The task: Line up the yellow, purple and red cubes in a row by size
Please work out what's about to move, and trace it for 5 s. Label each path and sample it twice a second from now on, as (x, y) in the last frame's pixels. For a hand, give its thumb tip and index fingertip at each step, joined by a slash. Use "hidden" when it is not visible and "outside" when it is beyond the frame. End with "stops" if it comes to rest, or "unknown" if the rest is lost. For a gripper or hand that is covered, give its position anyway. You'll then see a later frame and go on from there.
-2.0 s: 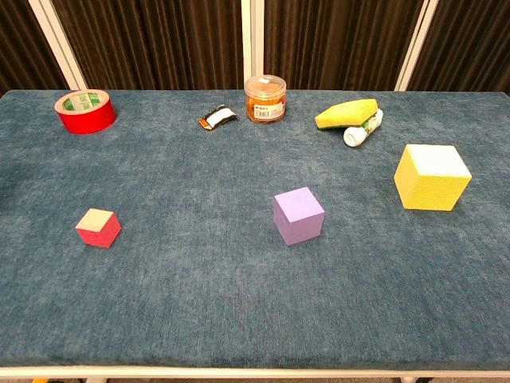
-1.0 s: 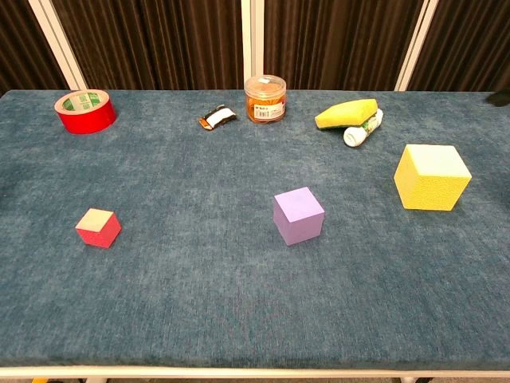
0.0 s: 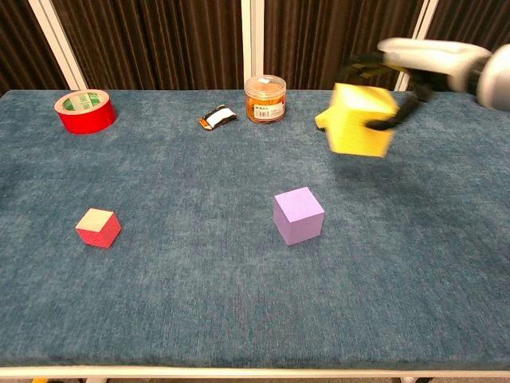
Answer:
large yellow cube: (361, 120) (271, 132) (234, 148) (233, 152) (233, 152) (233, 152) (233, 152) (233, 152) (229, 154) (223, 156) (225, 156)
medium purple cube: (298, 215) (298, 215) (298, 215) (298, 215) (298, 215) (303, 210) (321, 180) (311, 141) (273, 149) (268, 155) (268, 156)
right robot hand: (367, 124)/(339, 85) (271, 135)/(256, 101) (231, 151)/(222, 120) (243, 144)/(238, 93) (360, 203)/(318, 152) (334, 223)/(295, 174) (332, 183)/(315, 155) (318, 144)/(310, 120) (279, 150)/(273, 128) (273, 157)/(269, 133) (281, 155)/(277, 126)

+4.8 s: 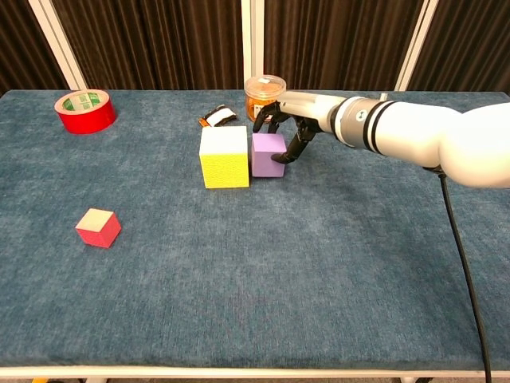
small red cube: (99, 227) (99, 227) (99, 227) (99, 227) (99, 227) (99, 227) (99, 227) (98, 229) (129, 213) (201, 203) (286, 222)
left robot hand: outside outside outside outside outside (0, 184)/(22, 139) (42, 213)/(43, 180) (90, 245)/(67, 222) (125, 230)/(99, 208) (196, 219)/(171, 194) (278, 231)/(260, 206)
right robot hand: (273, 157)/(270, 133) (293, 152)/(287, 115) (304, 151)/(296, 103) (285, 161)/(278, 111) (283, 160)/(275, 108) (340, 113)/(330, 53) (411, 84)/(398, 17) (444, 89)/(432, 21) (458, 87)/(447, 19) (475, 78)/(467, 11) (488, 71)/(483, 5)

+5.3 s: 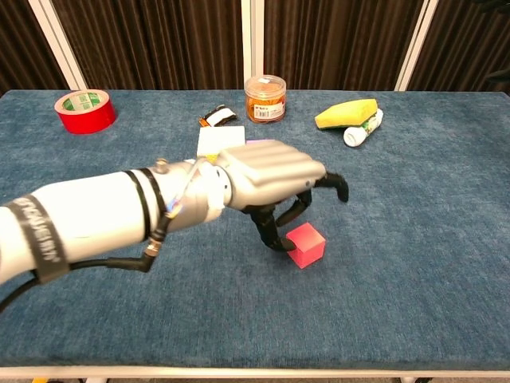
small red cube: (305, 245) (305, 245) (305, 245) (306, 245) (315, 236) (334, 185) (317, 158) (293, 159) (289, 162) stops
left robot hand: (293, 247)/(278, 223) (131, 167)/(112, 148) outside outside outside outside outside outside outside outside outside
right robot hand: (486, 77)/(481, 10) (457, 109)/(425, 64) (354, 207)/(305, 163) (330, 251)/(277, 215) (333, 244)/(302, 221) (349, 192)/(326, 169) (326, 164)/(312, 143) (302, 164)/(288, 143) (297, 168)/(282, 146) (314, 159)/(299, 125) (312, 156)/(298, 113)

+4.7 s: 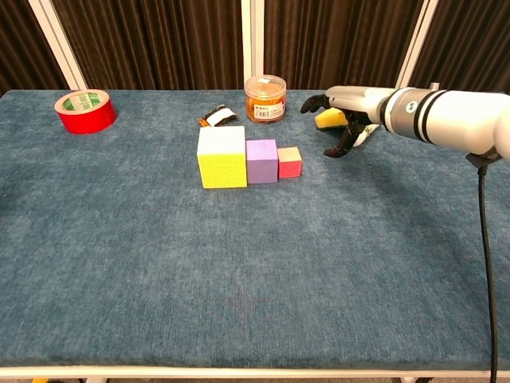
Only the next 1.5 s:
right robot hand: (325, 152)/(312, 111) (303, 159)/(290, 114) (298, 160)/(284, 114) (387, 119)/(374, 57)

